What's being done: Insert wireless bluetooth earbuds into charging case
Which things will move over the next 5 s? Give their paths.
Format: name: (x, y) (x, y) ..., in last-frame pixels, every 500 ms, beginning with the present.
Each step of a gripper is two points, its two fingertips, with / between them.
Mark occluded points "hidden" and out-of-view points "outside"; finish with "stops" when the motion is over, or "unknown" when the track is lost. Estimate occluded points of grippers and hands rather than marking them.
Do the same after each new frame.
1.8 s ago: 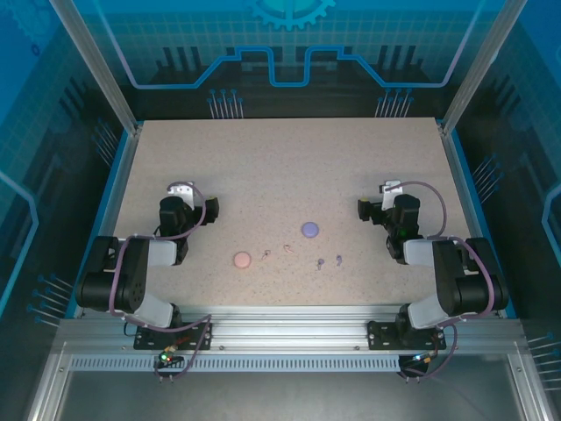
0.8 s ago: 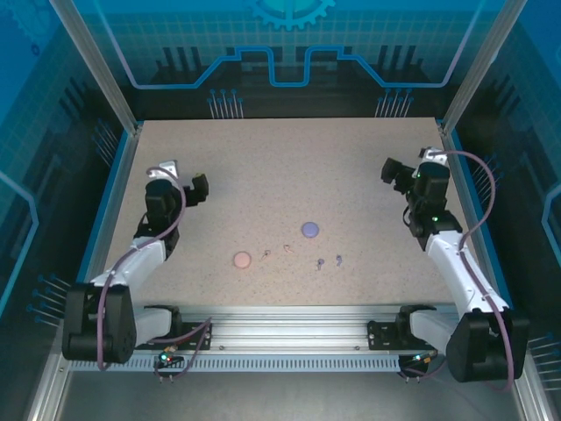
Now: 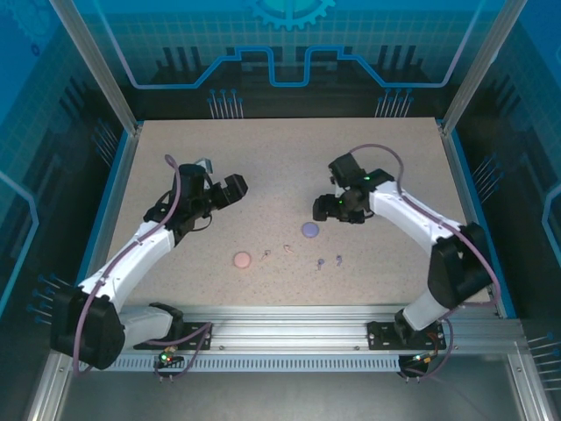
purple round charging case: (309, 230) (309, 230) (309, 230) (309, 230) (310, 231) (310, 231) (312, 228) (314, 225) (313, 218) (309, 204) (305, 190)
robot's left gripper: (216, 193)/(241, 182) (221, 202)/(245, 188) (221, 205)/(245, 192) (222, 205)/(246, 192) (224, 206)/(248, 193) (235, 198)/(259, 185) (240, 201)/(264, 188) (251, 198)/(274, 188) (259, 208)/(280, 200) (279, 203)/(297, 199) (290, 192)/(301, 189)
robot's right gripper: (321, 215)/(345, 219) (299, 227)/(322, 229) (302, 231)/(324, 233) (303, 232)/(321, 233) (304, 232)/(318, 233) (304, 232)/(317, 233) (304, 231)/(317, 233) (305, 229)/(317, 232) (309, 216)/(321, 221) (306, 187)/(315, 197) (300, 182)/(308, 194)

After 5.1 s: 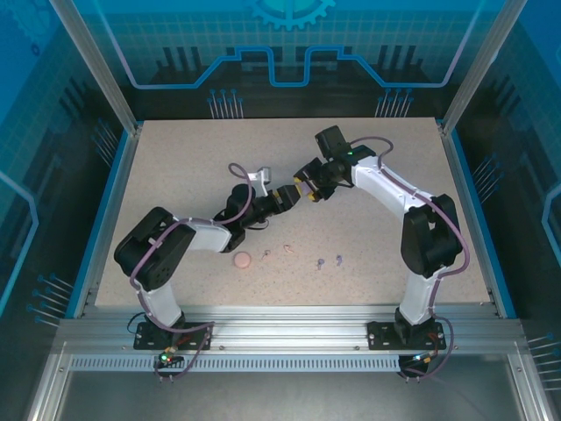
robot's left gripper: (292, 190)/(302, 186) (300, 188)/(308, 186) (301, 187)/(306, 185) (303, 185)/(306, 184) (304, 185)/(307, 184) stops
robot's right gripper: (299, 182)/(307, 194) (297, 184)/(305, 196) (297, 183)/(305, 195) (298, 182)/(305, 194) (297, 178)/(308, 197) (338, 172)/(352, 192) (326, 194)/(341, 200) (307, 195)/(321, 198) (311, 193)/(323, 196) (319, 193)/(331, 197) (312, 189)/(322, 191)

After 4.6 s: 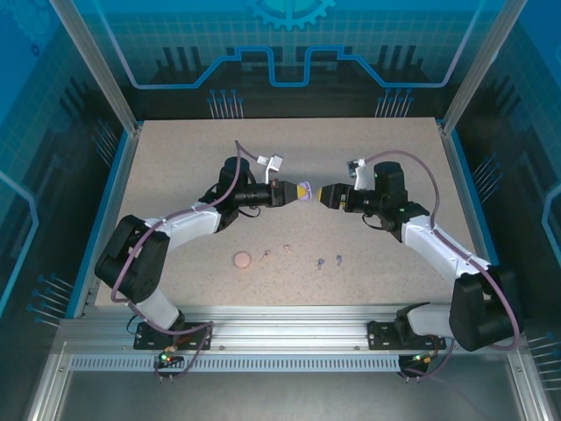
purple round charging case: (303, 191) (303, 190) (304, 190) (304, 191) (304, 191) (305, 190) (308, 192) (315, 186) (320, 186) (314, 192) (312, 193)
robot's left gripper: (303, 190)/(306, 189) (304, 190)/(306, 189) (304, 189)/(307, 189) (305, 189)/(307, 189) (305, 190)/(307, 189) (305, 189)/(308, 189) (301, 186)/(310, 185) (286, 183)/(302, 184) (294, 177)/(305, 184) (300, 190)/(307, 193) (307, 195)/(312, 198)
robot's right gripper: (319, 192)/(331, 195) (311, 188)/(321, 191) (311, 190)/(320, 193) (310, 192)/(318, 195) (309, 194)/(314, 195) (310, 193)/(310, 193) (314, 195)/(314, 195) (323, 187)/(323, 187) (331, 188)/(331, 188) (322, 191)/(322, 191) (319, 191)/(319, 191)

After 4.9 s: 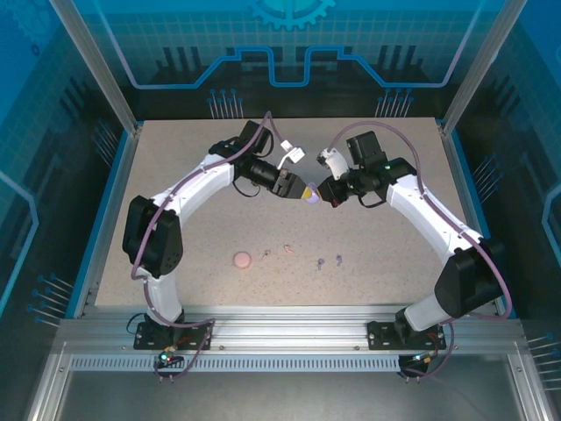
purple round charging case: (312, 193) (311, 192) (310, 192) (310, 192) (306, 193) (302, 195) (290, 185) (276, 171) (265, 160) stops
robot's left gripper: (306, 193)/(312, 196) (310, 197)/(314, 199) (311, 197)/(314, 199) (311, 198)/(313, 199) (312, 197)/(314, 198) (306, 202)/(308, 203) (284, 181)/(288, 183) (268, 160)/(273, 162) stops
robot's right gripper: (320, 192)/(320, 192) (318, 191)/(318, 191) (318, 191)/(318, 191) (318, 191)/(318, 191) (319, 189)/(324, 186) (329, 177)/(343, 174) (330, 236)/(346, 240) (319, 260)/(332, 262) (317, 258)/(328, 261) stops

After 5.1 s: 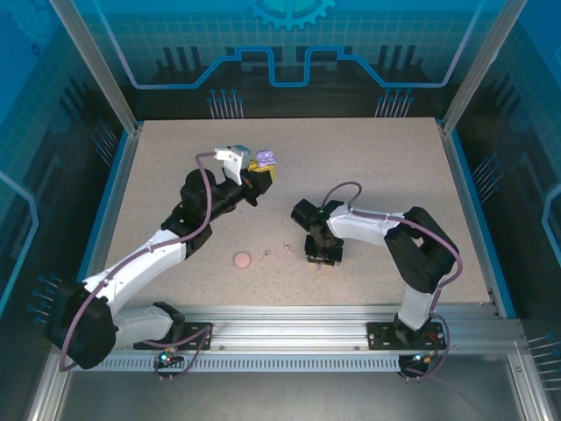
purple round charging case: (265, 160) (268, 161) (271, 163) (275, 165) (280, 161) (284, 158) (288, 156) (288, 157) stops
purple earbud: (319, 263) hidden hidden hidden hidden hidden (296, 154) (292, 157) (290, 159) stops
robot's left gripper: (267, 161)/(272, 164) (269, 162)/(274, 165) (271, 165)/(276, 169) (276, 164)/(281, 168) (281, 165)/(286, 170) (285, 155)/(290, 160) (290, 155)/(295, 161) (291, 156)/(295, 162) stops
robot's right gripper: (319, 261)/(326, 262) (321, 261)/(324, 261) (316, 238)/(318, 239) (322, 190)/(325, 190) (317, 161)/(320, 161) (311, 146)/(313, 145) (300, 146)/(302, 145) (296, 154)/(297, 153) (296, 153)/(297, 152) (296, 152)/(297, 151) (295, 157)/(296, 157)

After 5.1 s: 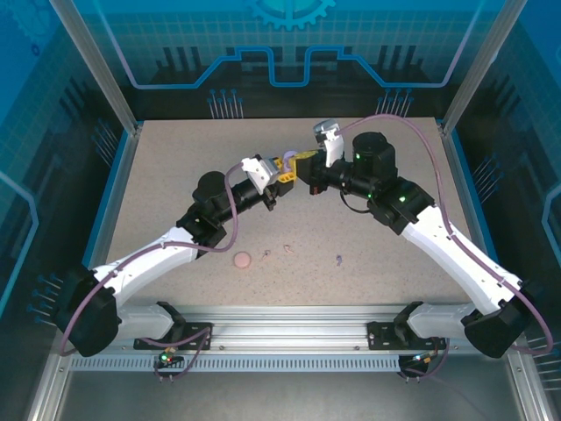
robot's right gripper: (294, 159)/(295, 159) (292, 164)/(297, 160) (295, 154)/(311, 147) (293, 150)/(308, 147) (286, 156)/(299, 154) (282, 158)/(295, 157) (281, 159)/(293, 157) (290, 157)/(304, 154) (280, 170)/(293, 166) (278, 170)/(291, 166) (291, 163)/(304, 161)

